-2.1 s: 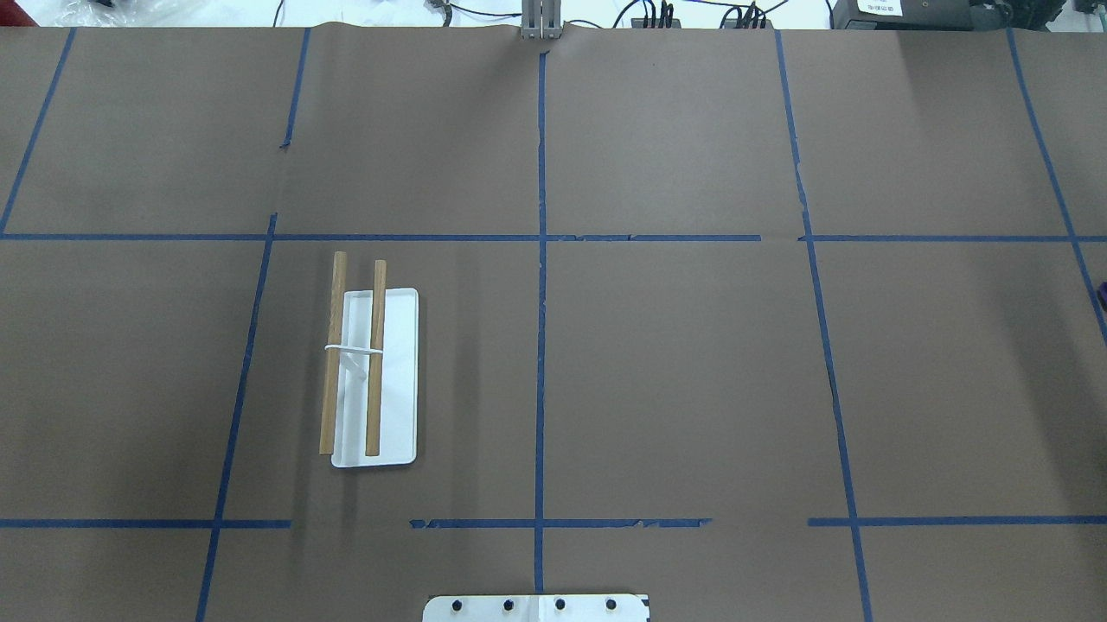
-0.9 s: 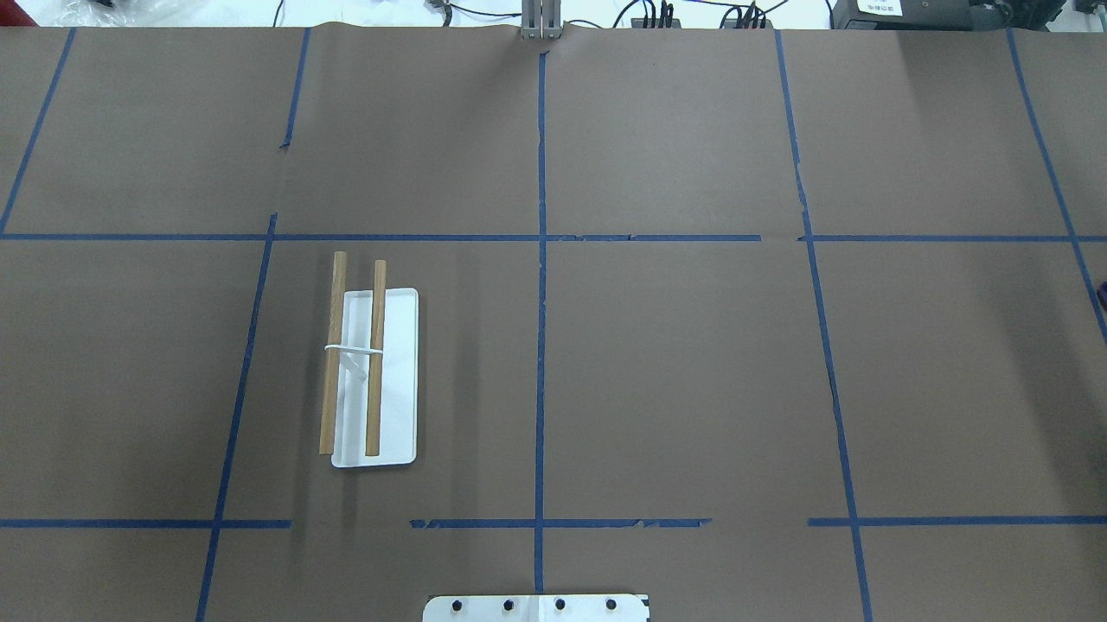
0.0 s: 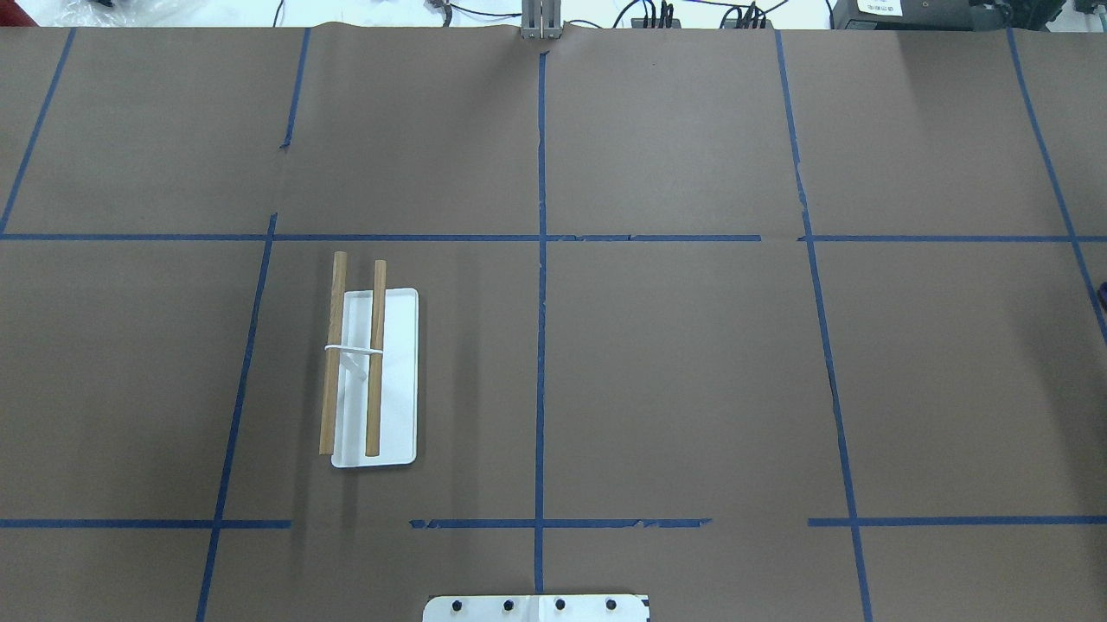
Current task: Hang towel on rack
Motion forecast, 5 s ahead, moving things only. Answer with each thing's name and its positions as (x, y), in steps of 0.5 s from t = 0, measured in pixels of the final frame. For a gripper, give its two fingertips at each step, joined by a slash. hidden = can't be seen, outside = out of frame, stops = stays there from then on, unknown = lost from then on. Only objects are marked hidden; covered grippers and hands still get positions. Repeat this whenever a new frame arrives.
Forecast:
purple towel: (1104, 294) (1104, 294) (1104, 294) (1102, 293) (1095, 288) (1080, 307) (1010, 289) (890, 249) (749, 236) (632, 228) (608, 243)
robot's left gripper: outside outside outside outside outside outside outside outside (85, 142)/(142, 116) (245, 161)/(304, 125) (375, 206)/(429, 163)
robot's right gripper: outside outside outside outside outside outside (1105, 240)/(1105, 240) (923, 181)/(923, 181) (753, 143)/(754, 143) (661, 163)/(662, 164) (629, 186)/(630, 187)

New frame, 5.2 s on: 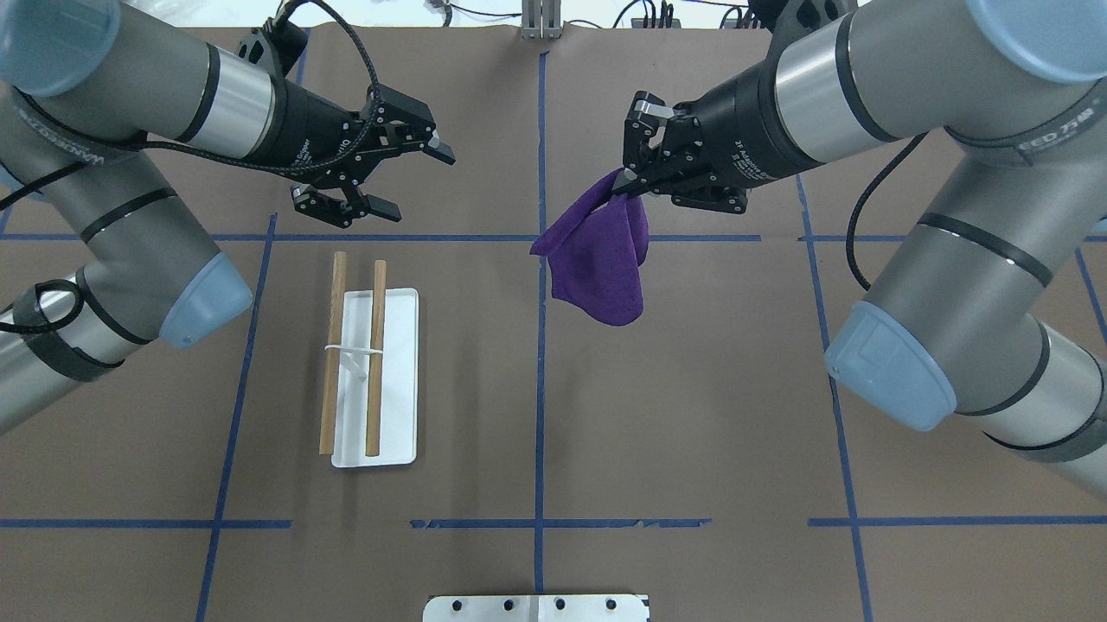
purple towel: (597, 251) (570, 233) (548, 225) (542, 226) (540, 231) (538, 236) (535, 248) (481, 277) (402, 316) (369, 332) (354, 338)
robot's left gripper: (401, 213)/(450, 161) (439, 235)/(481, 172) (462, 238)/(503, 171) (477, 232)/(512, 171) (499, 206)/(500, 204) (499, 205)/(500, 204) (504, 204)/(505, 202) (469, 231)/(470, 230) (372, 284)/(373, 283) (315, 317)/(316, 316) (293, 318)/(294, 317)
robot's right gripper: (619, 187)/(620, 188) (587, 168)/(588, 169) (556, 159)/(557, 160) (538, 156)/(539, 157) (540, 162)/(541, 163) (552, 172)/(564, 182) (588, 172)/(648, 218) (655, 170)/(721, 223) (696, 173)/(760, 221) stops

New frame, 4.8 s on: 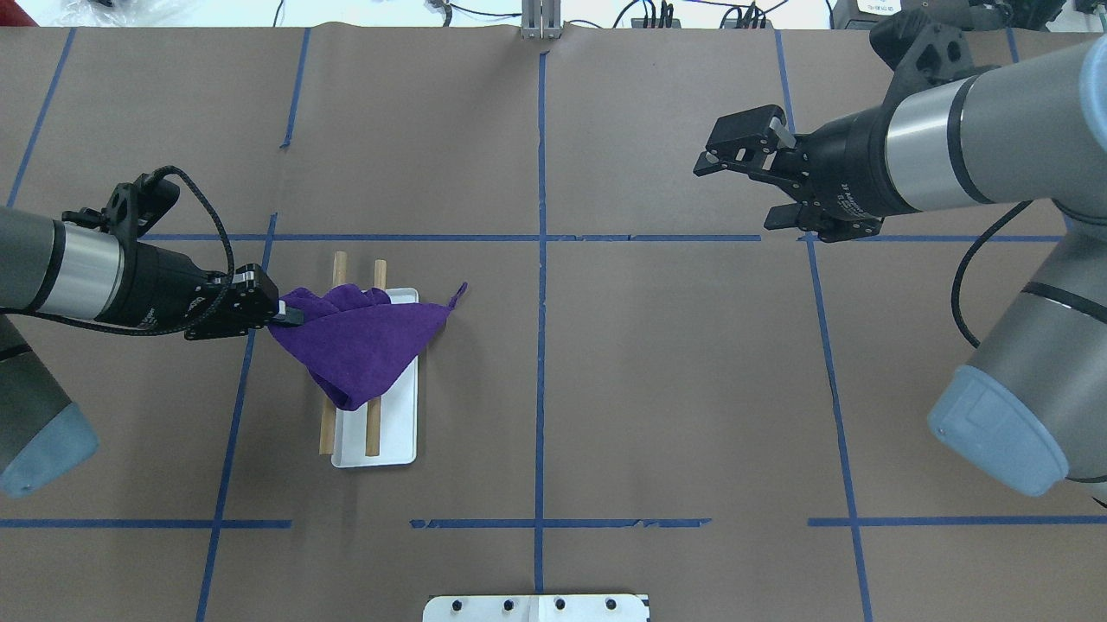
robot's left gripper: (300, 321)/(301, 320) (281, 310)/(282, 309) (276, 310)/(278, 309) (249, 320)/(288, 298) (198, 286)/(245, 266) (31, 228)/(83, 241) outside outside outside stops
robot's right gripper: (701, 168)/(765, 216) (704, 165)/(768, 214) (706, 162)/(770, 211) (716, 161)/(780, 210) (803, 161)/(867, 205) (1010, 221)/(1085, 233) outside outside outside outside outside

